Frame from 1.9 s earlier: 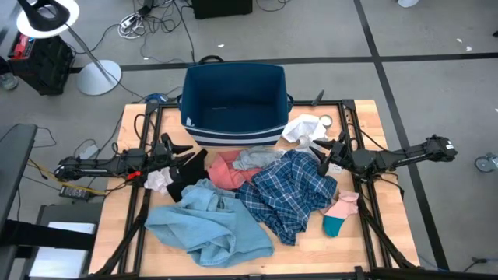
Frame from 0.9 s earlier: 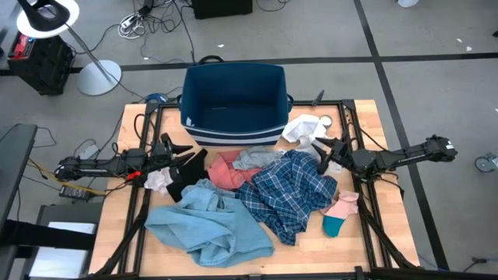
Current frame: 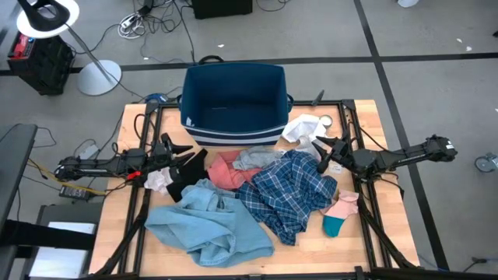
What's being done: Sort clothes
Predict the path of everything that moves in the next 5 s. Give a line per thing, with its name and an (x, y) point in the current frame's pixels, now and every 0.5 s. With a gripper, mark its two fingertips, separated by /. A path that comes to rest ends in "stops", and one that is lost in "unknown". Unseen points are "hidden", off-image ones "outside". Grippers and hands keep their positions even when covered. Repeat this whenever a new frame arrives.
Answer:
robot's right gripper: (312, 142)/(316, 136) (313, 139)/(317, 134) (324, 122)/(330, 118) (331, 130)/(336, 125) (333, 142)/(338, 137) (337, 137)/(342, 131) (332, 139)/(336, 133) (323, 143)/(323, 135) (316, 141)/(316, 133) (309, 139)/(309, 137) (319, 132)/(320, 132)

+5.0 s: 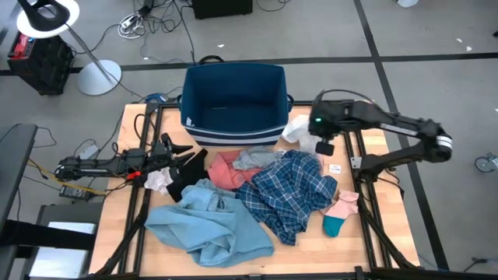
white cloth: (306, 133) (307, 129) (305, 122) (286, 104) (268, 85) (251, 94) (247, 113) (237, 119) stops
robot's right gripper: (319, 132)/(320, 132) (328, 123)/(328, 123) (314, 91)/(314, 91) (304, 57)/(304, 57) (268, 43)/(268, 43) (252, 70)/(252, 70) (242, 94)/(242, 94) (243, 112)/(243, 112) (248, 121)/(248, 121) (250, 126)/(251, 124) (248, 122)/(252, 116)

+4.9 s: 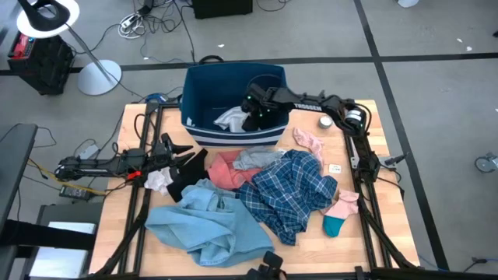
blue plaid shirt: (286, 194) (286, 194) (286, 194) (286, 194) (286, 194) (286, 194) (286, 194) (286, 194) (281, 195) (272, 195) (271, 187)
gray cloth: (258, 158) (258, 158) (258, 158) (258, 158) (258, 158) (258, 158) (258, 158) (258, 158) (253, 157) (246, 157) (244, 157)
robot's right gripper: (248, 123)/(252, 117) (249, 110)/(253, 103) (261, 96)/(264, 88) (288, 108)/(291, 100) (315, 133)/(318, 127) (322, 159)/(324, 153) (314, 174)/(316, 168) (302, 181)/(304, 174) (286, 185)/(287, 178) (268, 179)/(268, 179) (273, 164)/(273, 164)

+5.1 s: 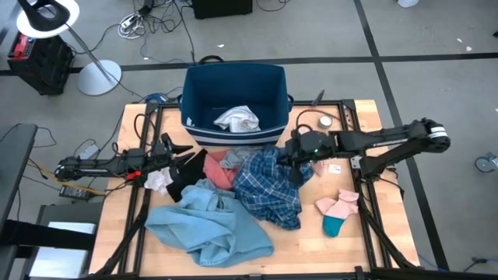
blue plaid shirt: (272, 185) (274, 172) (276, 153) (273, 124) (267, 101) (254, 121) (255, 138) (255, 152) stops
robot's right gripper: (275, 160)/(275, 160) (286, 135)/(286, 135) (295, 96)/(295, 96) (284, 33)/(284, 33) outside (229, 31)/(229, 31) (225, 84)/(225, 84) (225, 111)/(226, 111) (225, 106)/(228, 101) (239, 90)/(242, 83) (265, 107)/(267, 98)

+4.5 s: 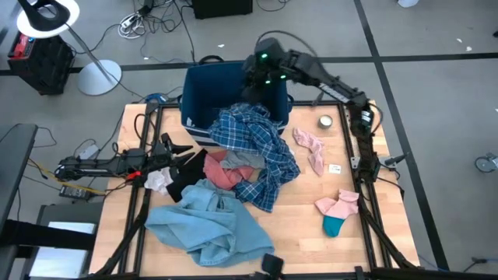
blue plaid shirt: (255, 152) (255, 152) (255, 152) (255, 152) (255, 152) (255, 152) (255, 152) (253, 151) (248, 143) (244, 135) (240, 128)
robot's right gripper: (239, 90)/(242, 83) (265, 107)/(267, 98) (285, 132)/(287, 123) (295, 155)/(297, 146) (294, 171)/(297, 162) (293, 172)/(299, 157) (286, 170)/(291, 156) (280, 169)/(284, 158) (276, 166)/(277, 166) (260, 153)/(261, 153) (243, 103)/(243, 102)

